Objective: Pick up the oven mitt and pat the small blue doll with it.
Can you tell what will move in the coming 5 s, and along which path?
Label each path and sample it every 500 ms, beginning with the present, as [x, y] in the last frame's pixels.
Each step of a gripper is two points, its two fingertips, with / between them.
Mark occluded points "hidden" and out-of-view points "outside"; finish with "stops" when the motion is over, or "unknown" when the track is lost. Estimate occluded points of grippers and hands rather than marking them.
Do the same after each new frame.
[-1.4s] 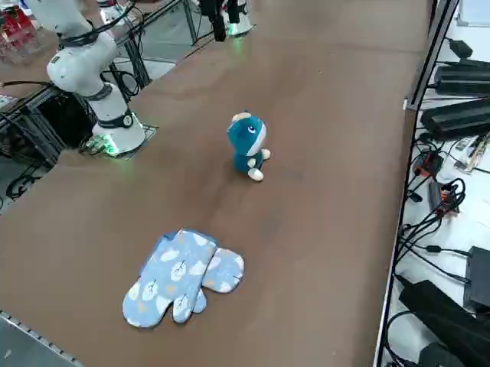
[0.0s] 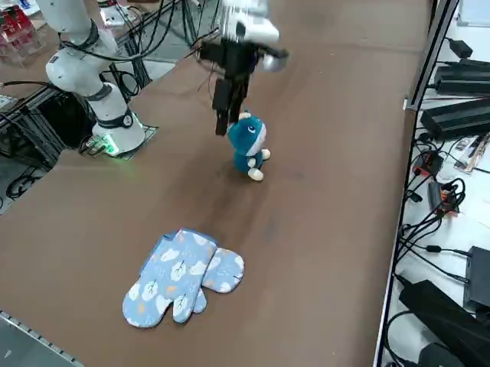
blue patterned oven mitt: [170, 278] [170, 278] [170, 278] [170, 278] [170, 279] [170, 279] [182, 242] [194, 204] [209, 172] [231, 155] [253, 138]
gripper: [219, 137]/[233, 126] [204, 202]/[220, 188] [201, 229]/[215, 219] [192, 243]/[206, 236] [185, 251]/[197, 244] [183, 253]/[190, 249] [187, 247]/[188, 247] [189, 210]/[189, 210] [211, 145]/[211, 144] [235, 123]/[235, 122] [254, 117]/[254, 116]

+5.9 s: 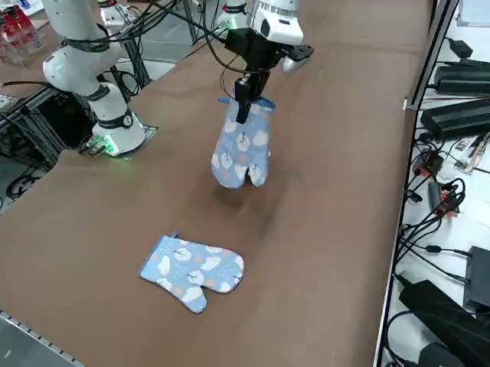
blue patterned oven mitt: [243, 143] [252, 141] [262, 138] [259, 139] [243, 143] [255, 141] [253, 151] [212, 198] [184, 238] [160, 276] [154, 291]
gripper: [242, 120]/[243, 120] [253, 111]/[254, 110] [264, 111]/[264, 111] [254, 122]/[255, 121] [242, 123]/[242, 122] [252, 119]/[252, 119] [259, 128]/[260, 127] [213, 168]/[213, 168] [166, 235]/[167, 234] [142, 274]/[142, 274] [162, 262]/[162, 261]

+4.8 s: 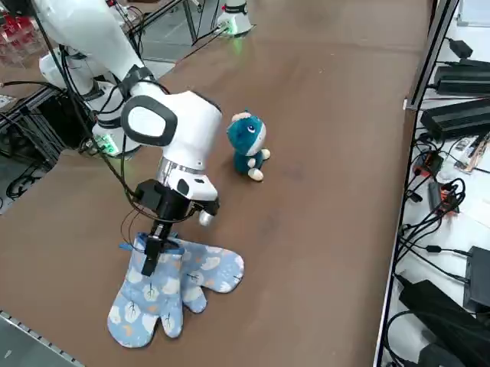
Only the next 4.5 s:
blue patterned oven mitt: [148, 294] [161, 287] [168, 282] stops
gripper: [147, 271]/[147, 271] [176, 252]/[176, 251] [180, 255]/[181, 246] [205, 242]/[204, 227] [226, 211]/[230, 197] [241, 145]/[252, 131] [251, 94]/[265, 76] [245, 64]/[261, 46] [226, 55]/[243, 37] [220, 46]/[238, 28]

